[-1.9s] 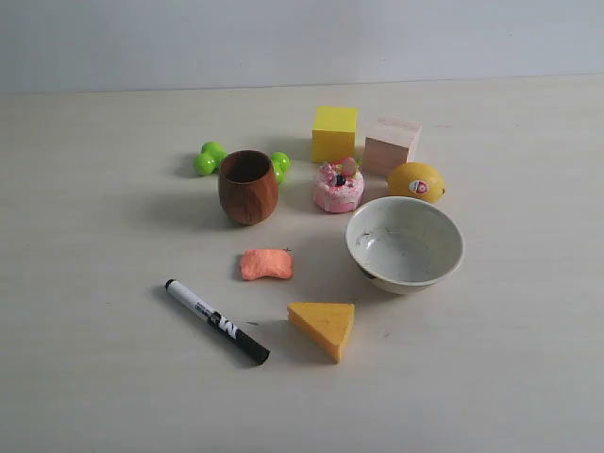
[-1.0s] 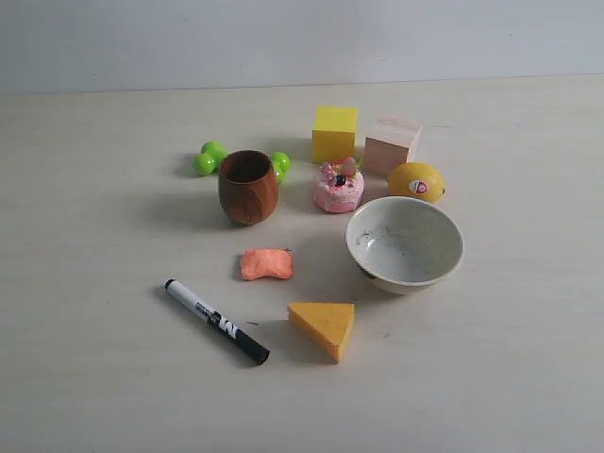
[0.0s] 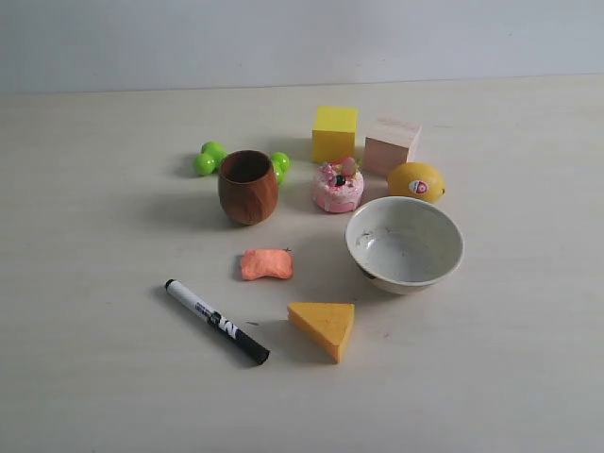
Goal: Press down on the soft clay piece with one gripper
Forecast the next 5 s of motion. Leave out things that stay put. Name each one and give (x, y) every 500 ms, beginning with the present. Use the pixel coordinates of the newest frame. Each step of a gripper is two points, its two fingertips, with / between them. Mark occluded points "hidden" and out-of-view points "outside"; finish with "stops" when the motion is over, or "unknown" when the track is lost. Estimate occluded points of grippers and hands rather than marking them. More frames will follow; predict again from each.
robot's left gripper: outside outside outside outside outside (26, 46)/(27, 46) (224, 153)/(225, 153) (233, 236)/(242, 239) (248, 233)/(248, 233) (272, 255)/(273, 255) (274, 266)/(275, 266)

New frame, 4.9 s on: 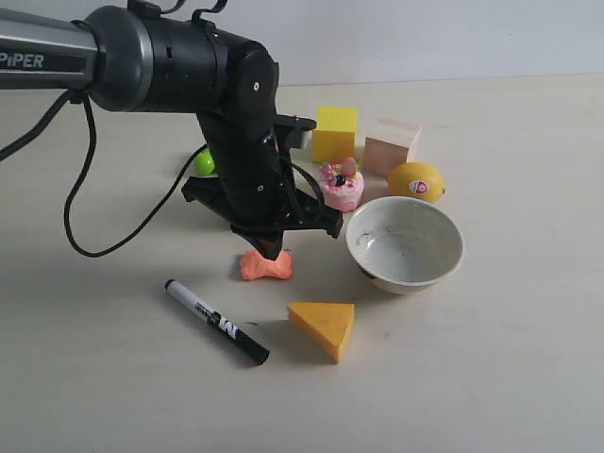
robot's left gripper: (276, 259)/(276, 259) (264, 265)/(265, 265) (268, 261)/(268, 261) (267, 278)/(267, 278) (267, 281)/(268, 281) (267, 283)/(268, 283) (267, 282)/(268, 283) (267, 282)/(267, 282) (267, 284)/(267, 284) (267, 282)/(268, 283) (269, 274)/(270, 275)

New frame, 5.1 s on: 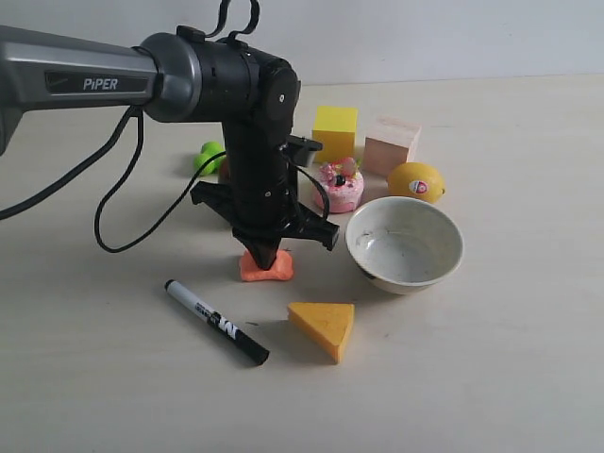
robot's left gripper: (270, 273)/(270, 273) (268, 277)/(269, 278) (273, 242)/(274, 242) (280, 152)/(281, 152) outside outside outside outside outside outside outside

